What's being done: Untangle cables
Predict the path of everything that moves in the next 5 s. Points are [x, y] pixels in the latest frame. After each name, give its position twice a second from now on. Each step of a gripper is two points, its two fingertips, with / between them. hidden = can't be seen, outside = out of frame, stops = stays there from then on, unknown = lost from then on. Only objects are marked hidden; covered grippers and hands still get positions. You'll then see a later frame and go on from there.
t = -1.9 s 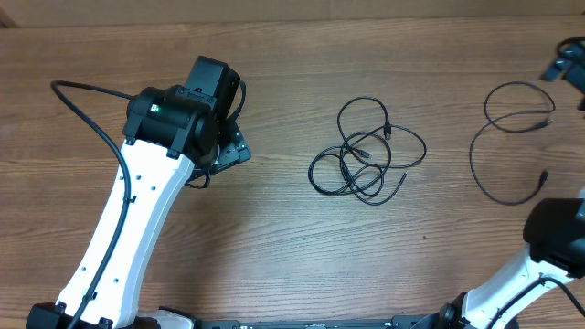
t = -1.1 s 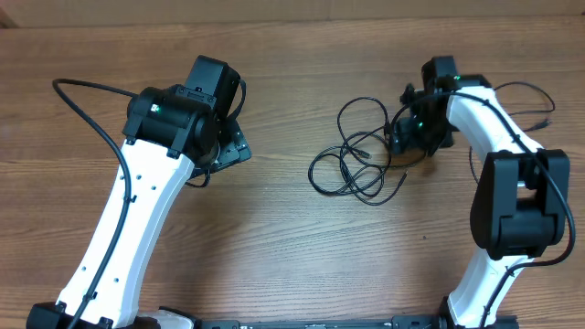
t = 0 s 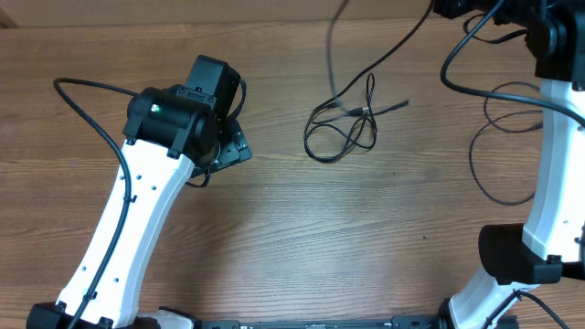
long black USB cable: [364, 62] [443, 103] [516, 144] [503, 174] stops
kinked black cable: [346, 130] [346, 130] [346, 130] [346, 130] [345, 130] [335, 131] [334, 103] [332, 105] [334, 103] [334, 118] [330, 112]
robot's left gripper: [183, 173]/[232, 153] [183, 172]/[232, 152] [183, 172]/[233, 152] [198, 149]/[250, 140] [198, 151]/[251, 144] [199, 152]/[251, 144] [239, 138]/[285, 132] [283, 115]/[321, 129] [290, 103]/[319, 115] [291, 125]/[322, 135] [252, 118]/[278, 105]
robot's right gripper: outside outside [566, 59]/outside [429, 81]/[467, 93] [346, 118]/[374, 116] [345, 126]/[345, 126] [337, 86]/[337, 86] [325, 90]/[325, 90] [314, 91]/[314, 91] stops

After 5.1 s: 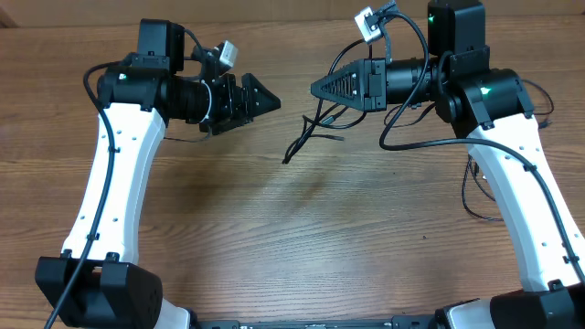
kinked black cable: [329, 111] [332, 108] [334, 106] [335, 103] [335, 99] [297, 108] [275, 111] hidden hidden hidden [329, 141]
robot's left gripper: [256, 117]/[280, 103] [287, 130]/[302, 112] [264, 169]/[281, 154] [262, 131]/[283, 130] [304, 126]/[320, 129] [244, 109]/[244, 109] [230, 108]/[232, 108] [241, 108]/[243, 108] [254, 110]/[256, 111] [233, 105]/[235, 106] [238, 122]/[251, 122]
robot's right gripper: [315, 89]/[315, 89] [315, 89]/[315, 89] [322, 83]/[322, 83] [322, 84]/[322, 84] [322, 85]/[322, 85] [394, 96]/[394, 96] [430, 100]/[431, 100] [331, 114]/[336, 112] [336, 101]/[336, 101] [370, 94]/[370, 94] [315, 94]/[315, 94]

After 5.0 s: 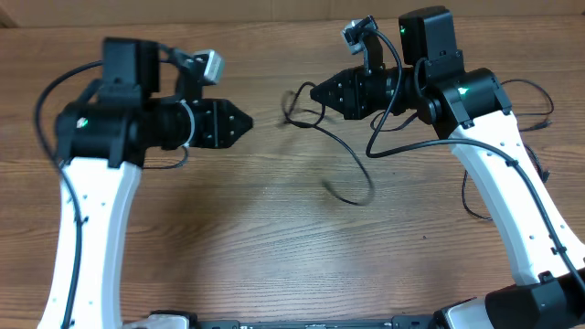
kinked black cable: [329, 141] [322, 140] [312, 140] [302, 137] [291, 130] [280, 123] [342, 124] [403, 124] [399, 121] [378, 117] [356, 112]
robot's left gripper: [238, 122]/[251, 122] [274, 116]/[283, 114] [279, 113]/[287, 107] [261, 102]/[261, 102] [254, 99]/[254, 99] [264, 95]/[264, 94] [267, 117]/[267, 117] [223, 116]/[223, 115] [208, 133]/[213, 132] [205, 138]/[209, 138] [207, 137]/[219, 135]
robot's right gripper: [315, 94]/[315, 94] [304, 99]/[304, 99] [301, 101]/[301, 101] [337, 111]/[337, 111] [374, 104]/[377, 104] [313, 124]/[326, 116] [399, 113]/[401, 113] [435, 103]/[454, 108] [384, 106]/[414, 103] [385, 109]/[396, 108] [355, 90]/[355, 90]

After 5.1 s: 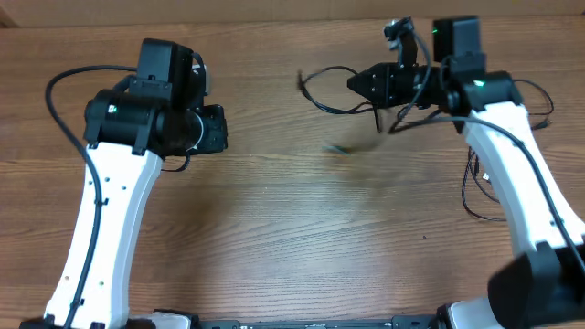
kinked black cable: [352, 111] [353, 117] [354, 119] [351, 119] [341, 123] [321, 145] [305, 165] [314, 159] [324, 154] [352, 159] [380, 164]
robot's left gripper: [213, 138]/[224, 136] [283, 118]/[290, 116] [310, 115]/[316, 113] [309, 116]/[317, 108] [307, 114]/[307, 114] [285, 124]/[285, 123] [278, 125]/[279, 125] [295, 112]/[295, 112] [295, 121]/[295, 121] [290, 127]/[290, 127] [283, 127]/[283, 127]
robot's right gripper: [350, 83]/[350, 83] [340, 89]/[340, 89] [339, 91]/[339, 91] [339, 91]/[339, 91] [342, 93]/[342, 93] [408, 106]/[408, 106] [401, 116]/[407, 116] [341, 144]/[355, 141] [366, 140]/[366, 140] [373, 138]/[373, 138] [393, 136]/[393, 136]

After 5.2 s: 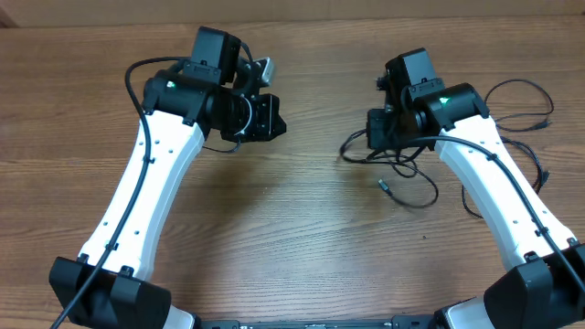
kinked black cable: [391, 166] [329, 144] [328, 138] [333, 141] [327, 143] [310, 170] [299, 199] [302, 220] [303, 224] stops
robot's left gripper: [285, 129]/[286, 129] [280, 136]/[286, 136] [284, 151]/[299, 150] [287, 148]/[304, 150] [280, 147]/[294, 150] [271, 184]/[275, 185] [260, 192]/[263, 192] [263, 180]/[277, 183] [260, 176]/[278, 180] [266, 172]/[288, 185] [275, 179]/[289, 190]
robot's right gripper: [373, 135]/[374, 135] [324, 122]/[324, 122] [309, 113]/[309, 113] [307, 113]/[307, 113] [306, 114]/[306, 114] [310, 107]/[310, 107] [409, 111]/[409, 111] [365, 162]/[380, 165] [360, 165]/[380, 168] stops

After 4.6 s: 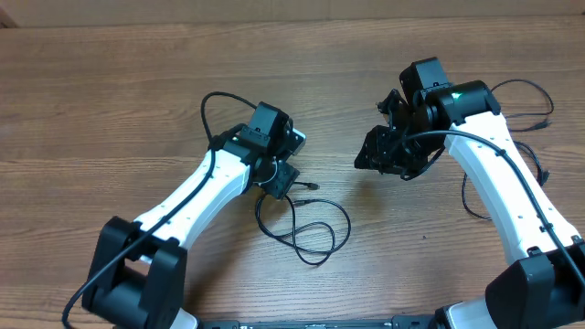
kinked black cable: [303, 224] [305, 226] [301, 192] [303, 166] [304, 156] [306, 152] [314, 145] [331, 139] [337, 140] [340, 143] [316, 163]
robot's left gripper: [268, 169]/[290, 183] [280, 183]/[284, 187] [280, 147]/[280, 147] [294, 128]/[294, 128] [296, 122]/[296, 122] [305, 118]/[306, 118] [294, 128]/[295, 128] [297, 150]/[298, 150] [289, 131]/[289, 131] [303, 108]/[303, 109] [297, 99]/[313, 106]
robot's right gripper: [359, 166]/[378, 169] [359, 166]/[378, 169] [353, 165]/[372, 168] [306, 168]/[327, 161] [317, 157]/[341, 148] [312, 155]/[325, 150] [326, 137]/[326, 137] [326, 109]/[326, 109] [324, 114]/[324, 114] [308, 131]/[308, 131] [312, 151]/[312, 151]

